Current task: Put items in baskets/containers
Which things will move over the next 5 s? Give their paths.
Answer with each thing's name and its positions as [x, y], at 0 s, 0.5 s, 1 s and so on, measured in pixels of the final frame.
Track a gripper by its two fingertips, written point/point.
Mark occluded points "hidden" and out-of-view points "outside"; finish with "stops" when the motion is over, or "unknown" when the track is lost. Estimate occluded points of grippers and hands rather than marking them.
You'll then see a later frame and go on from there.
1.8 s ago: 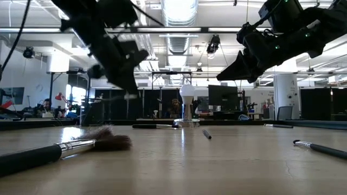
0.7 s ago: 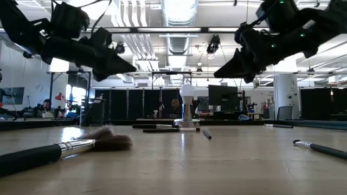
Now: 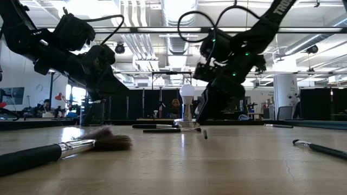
slim black makeup brush with long silver ferrule: [172, 131] [171, 130] [169, 126] [163, 114] [162, 113] [168, 121] [173, 129] [173, 130] [164, 124] [152, 117] [144, 111]
robot's left gripper: [130, 92]/[130, 92] [130, 94]/[130, 93] [135, 90]/[136, 85] [139, 78]/[140, 68] [144, 75]/[144, 66] [151, 94]/[151, 88] [150, 95]/[149, 89] [148, 97]/[148, 91] [148, 94]/[147, 87] [153, 88]/[153, 80] [152, 89]/[152, 82]
robot's right gripper: [198, 121]/[197, 121] [195, 129]/[194, 129] [196, 126]/[196, 126] [184, 95]/[184, 95] [168, 72]/[168, 72] [172, 72]/[172, 72] [197, 111]/[196, 111] [197, 129]/[197, 130] [195, 127]/[195, 127] [174, 100]/[174, 100] [164, 87]/[164, 87]

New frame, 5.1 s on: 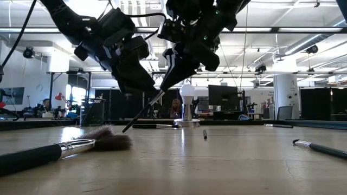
slim black makeup brush with long silver ferrule: [144, 111] [143, 110] [137, 99] [129, 82] [118, 71] [103, 84] [96, 95] [95, 102] [94, 109] stops
robot's left gripper: [152, 89]/[151, 83] [156, 97]/[155, 92] [153, 89]/[153, 89] [147, 76]/[147, 76] [119, 64]/[119, 64] [105, 72]/[106, 72] [99, 84]/[99, 84] [95, 89]/[98, 89] [113, 72]/[114, 72] [124, 61]/[124, 61] [119, 72]/[119, 72]
robot's right gripper: [163, 87]/[163, 87] [159, 83]/[159, 83] [159, 69]/[159, 69] [170, 67]/[170, 67] [178, 65]/[178, 65] [178, 66]/[178, 66] [179, 67]/[179, 67] [180, 70]/[180, 70] [181, 70]/[181, 70] [187, 65]/[187, 65] [232, 82]/[232, 82]

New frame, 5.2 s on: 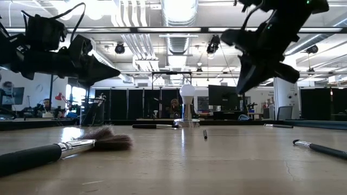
small black makeup brush: [278, 126] [278, 126] [278, 126] [279, 126] [273, 121] [259, 110] [241, 96] [212, 68] [182, 41] [169, 33] [152, 47]
robot's left gripper: [119, 72]/[119, 72] [118, 75]/[118, 75] [118, 75]/[118, 75] [118, 76]/[118, 76] [118, 76]/[118, 76] [120, 76]/[120, 76] [132, 64]/[132, 58] [159, 44]/[159, 35] [174, 32]/[174, 23] [176, 23]/[175, 20] [157, 28]/[157, 27]
robot's right gripper: [239, 94]/[239, 94] [255, 104]/[259, 104] [262, 116]/[268, 116] [261, 124]/[266, 123] [262, 129]/[265, 129] [252, 117]/[252, 117] [226, 79]/[227, 79] [199, 24]/[199, 24] [183, 14]/[183, 14] [173, 8]/[173, 8] [181, 10]/[181, 16]

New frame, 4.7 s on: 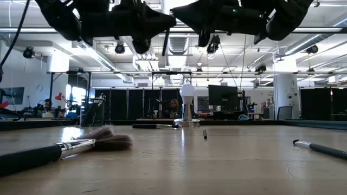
small black makeup brush: [167, 34] [139, 58] [112, 76] [96, 88] [93, 98] [93, 104] [92, 108] stops
black eyeshadow brush: [328, 151] [328, 151] [328, 151] [328, 151] [328, 151] [328, 151] [328, 151] [328, 151] [328, 151] [327, 151] [311, 132]
robot's left gripper: [172, 23]/[172, 22] [145, 47]/[145, 46] [114, 66]/[114, 65] [96, 81]/[96, 81] [98, 90]/[98, 90] [100, 90]/[104, 90] [123, 72]/[123, 72] [126, 65]/[126, 64] [126, 68]/[126, 68] [126, 70]/[126, 70] [125, 71]/[125, 71]
robot's right gripper: [174, 10]/[174, 12] [184, 14]/[184, 18] [184, 21]/[184, 21] [185, 22]/[185, 22] [185, 22]/[185, 22] [185, 31]/[185, 31] [200, 72]/[200, 72] [285, 88]/[285, 88] [300, 124]/[310, 127] [285, 143]/[297, 144] [278, 139]/[279, 139]

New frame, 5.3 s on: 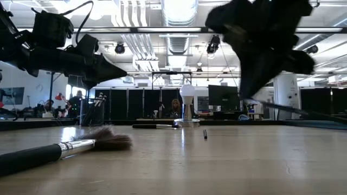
black eyeshadow brush: [296, 111] [210, 80] [204, 65] [198, 51] [188, 40] [165, 47] [143, 54] [108, 70] [98, 86] [97, 99] [95, 108]
robot's left gripper: [125, 73]/[125, 73] [127, 68]/[128, 68] [142, 53]/[142, 50] [179, 37]/[180, 28] [192, 26]/[193, 19] [184, 21]/[184, 21] [145, 47]/[145, 47] [110, 60]/[110, 60] [100, 80]/[100, 80] [99, 92]/[101, 92] [97, 89]/[100, 89]
robot's right gripper: [242, 99]/[242, 99] [193, 60]/[194, 60] [186, 36]/[186, 36] [191, 17]/[191, 17] [192, 11]/[192, 11] [191, 16]/[191, 18] [191, 28]/[191, 30] [193, 36]/[193, 36] [194, 37]/[194, 37] [194, 40]/[194, 40] [195, 49]/[195, 49]

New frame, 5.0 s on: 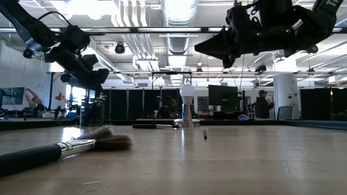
large fluffy powder brush: [57, 152] [57, 152] [57, 152] [58, 152] [60, 151] [62, 151] [100, 120] [137, 89] [168, 62] [170, 51] [169, 34]
robot's left gripper: [97, 89]/[100, 89] [111, 77]/[111, 77] [122, 69]/[122, 69] [82, 91]/[80, 89] [94, 119]/[79, 112] [86, 155]/[76, 156] [97, 115]/[97, 115] [129, 64]/[129, 64] [147, 52]/[147, 52] [150, 41]/[150, 41] [148, 29]/[149, 27]
robot's right gripper: [195, 49]/[195, 49] [199, 68]/[199, 68] [199, 68]/[199, 70] [199, 65]/[200, 69] [200, 61]/[200, 65] [201, 59]/[200, 64] [201, 60]/[200, 64] [202, 57]/[201, 63] [168, 55]/[172, 66] [165, 63]/[167, 67] [164, 48]/[165, 50]

